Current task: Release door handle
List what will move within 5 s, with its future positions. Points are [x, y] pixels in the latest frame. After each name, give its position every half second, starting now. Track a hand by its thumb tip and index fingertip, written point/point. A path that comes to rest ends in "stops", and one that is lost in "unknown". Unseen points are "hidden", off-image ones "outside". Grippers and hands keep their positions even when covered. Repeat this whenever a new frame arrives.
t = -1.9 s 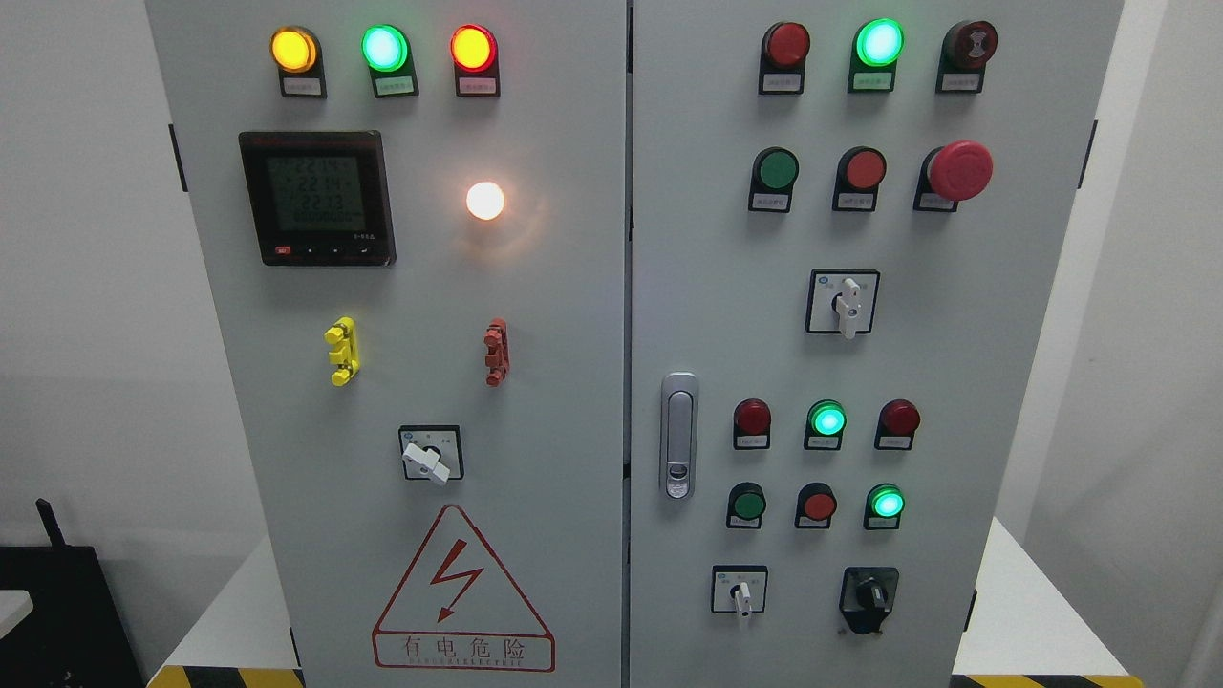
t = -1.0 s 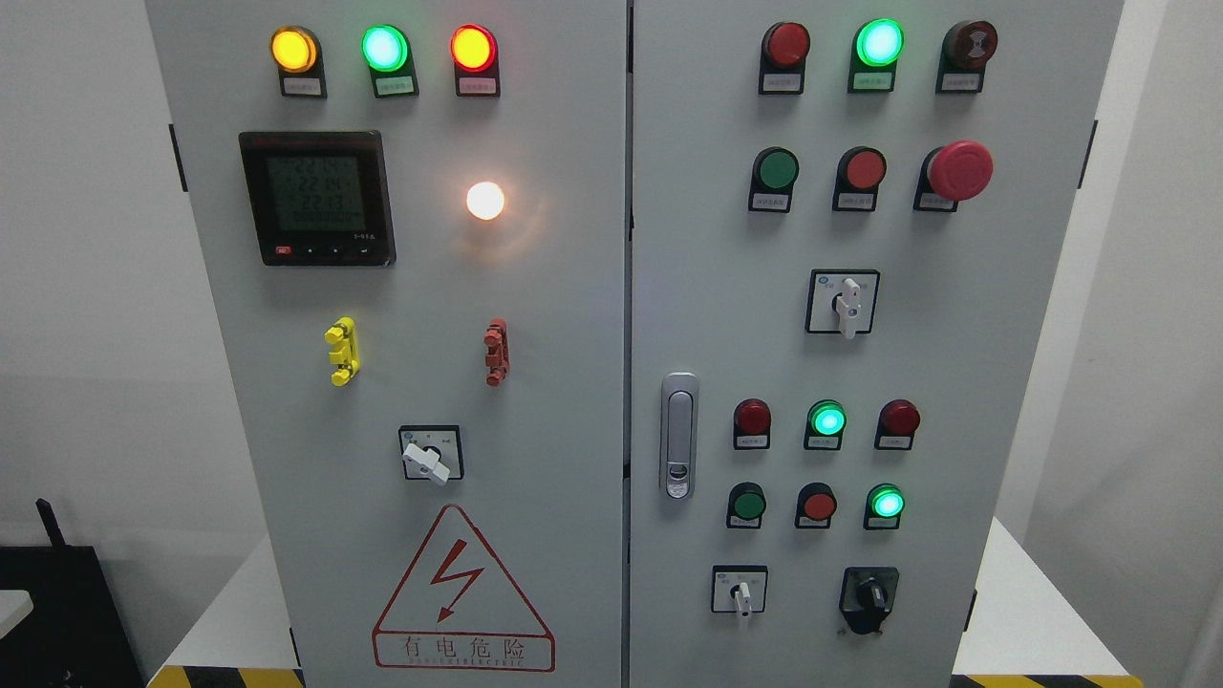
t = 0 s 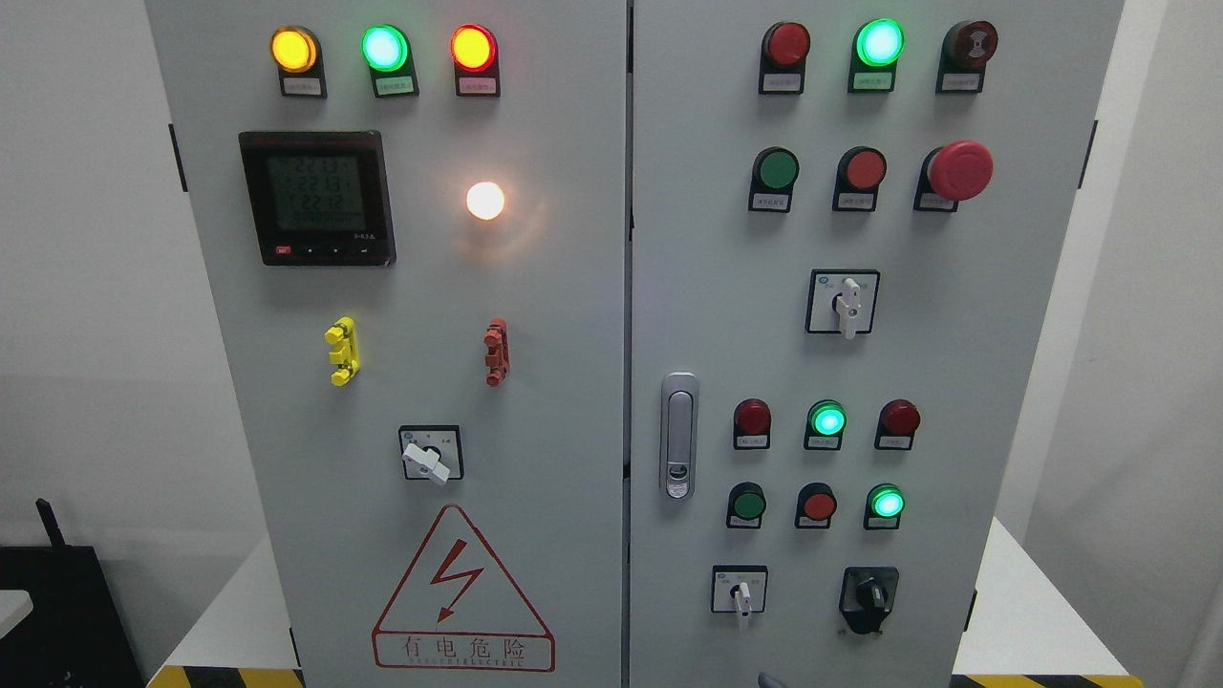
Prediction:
five-fingered robot hand: [703, 686]/[762, 677] [678, 686]/[739, 642] [655, 685]/[716, 607] [635, 673]/[695, 566] [627, 654]/[684, 533] [629, 619]/[680, 501] [631, 606]/[680, 489] [631, 599]/[680, 487] stops

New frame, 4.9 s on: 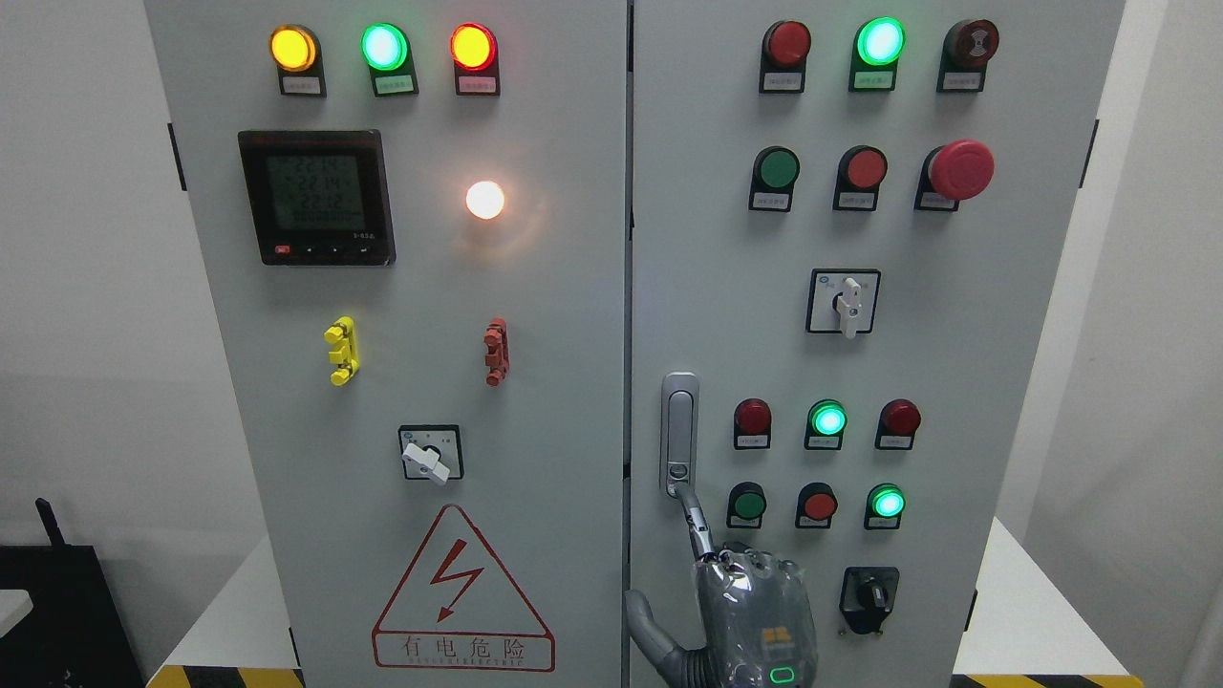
five-fingered robot hand: [633, 592]/[680, 487] [631, 596]/[679, 487] [632, 596]/[678, 487] [633, 596]/[680, 487] [633, 598]/[680, 488] [633, 600]/[679, 489] [633, 600]/[678, 489] [632, 599]/[679, 489] [631, 594]/[679, 491] [632, 605]/[671, 518] [633, 615]/[663, 546]

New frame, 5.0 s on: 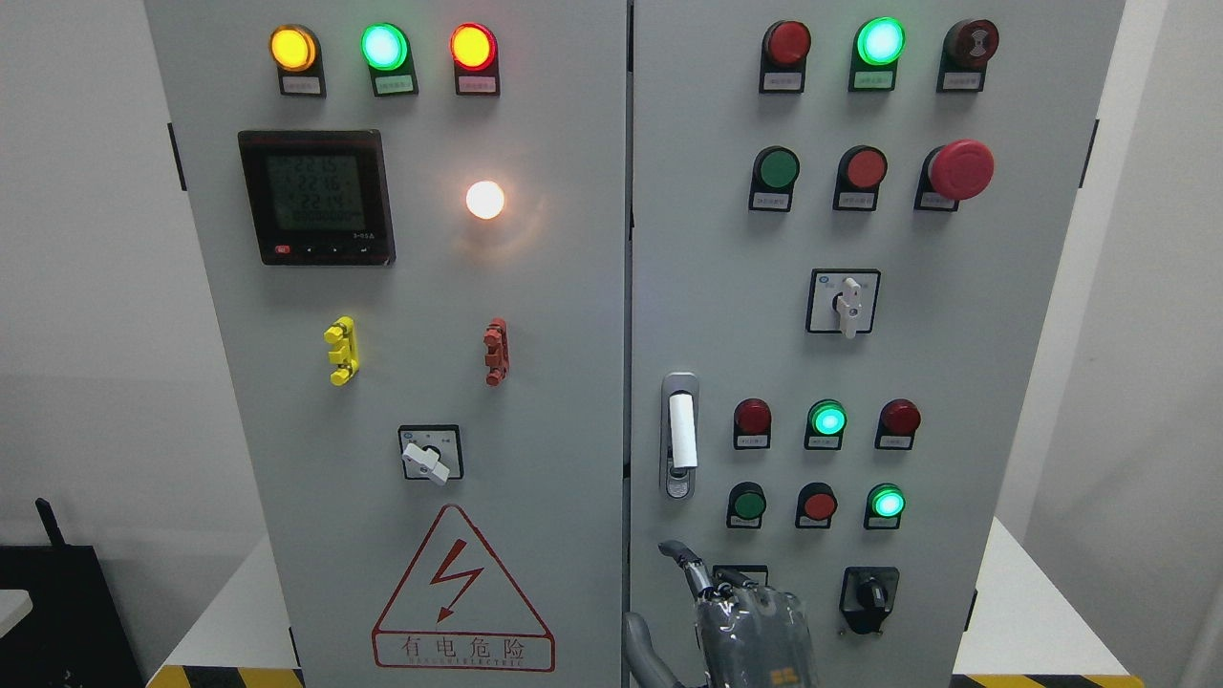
five-fingered robot hand: [633, 615]/[663, 547] [643, 628]/[675, 612] [651, 631]/[688, 648] [656, 628]/[700, 660] [657, 621]/[701, 656] [652, 608]/[698, 642] [646, 594]/[696, 629] [674, 587]/[728, 621] [684, 585]/[742, 618] [684, 580]/[744, 613] [678, 568]/[739, 603]

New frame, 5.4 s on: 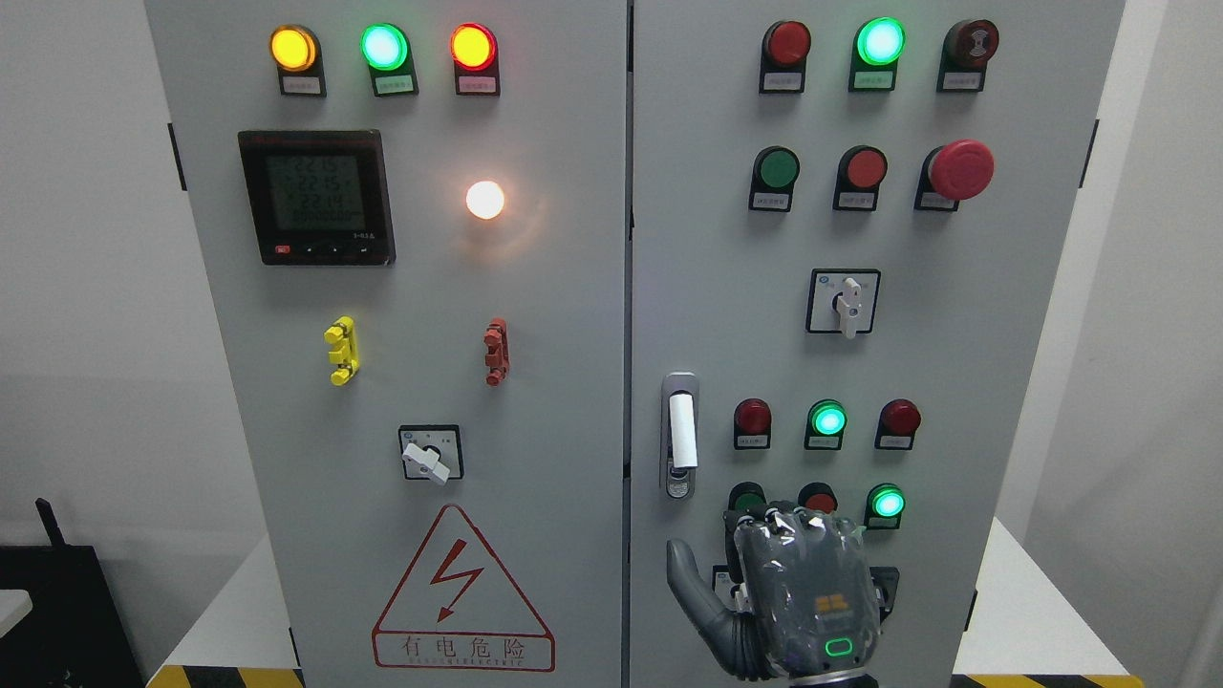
five-fingered robot hand: [676, 543]/[736, 581] [673, 525]/[733, 565] [666, 513]/[726, 553] [657, 503]/[719, 541] [657, 498]/[717, 537] [656, 494]/[716, 533] [655, 489]/[715, 529] [657, 480]/[717, 522] [661, 474]/[718, 516] stops

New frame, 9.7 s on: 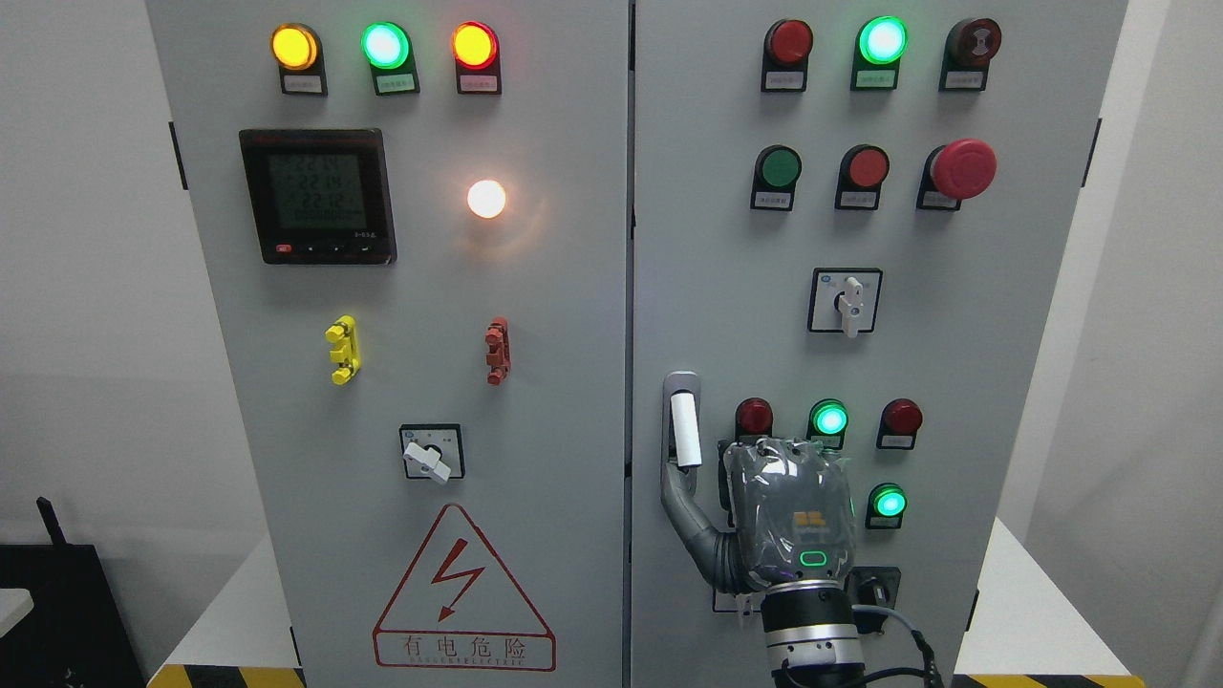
five-fingered robot hand: [671, 461]/[728, 510] [672, 461]/[729, 510] [674, 459]/[731, 510] [676, 459]/[733, 510] [680, 459]/[737, 510] [683, 459]/[739, 510] [685, 459]/[740, 510] [687, 459]/[742, 510] [690, 459]/[746, 509] stops

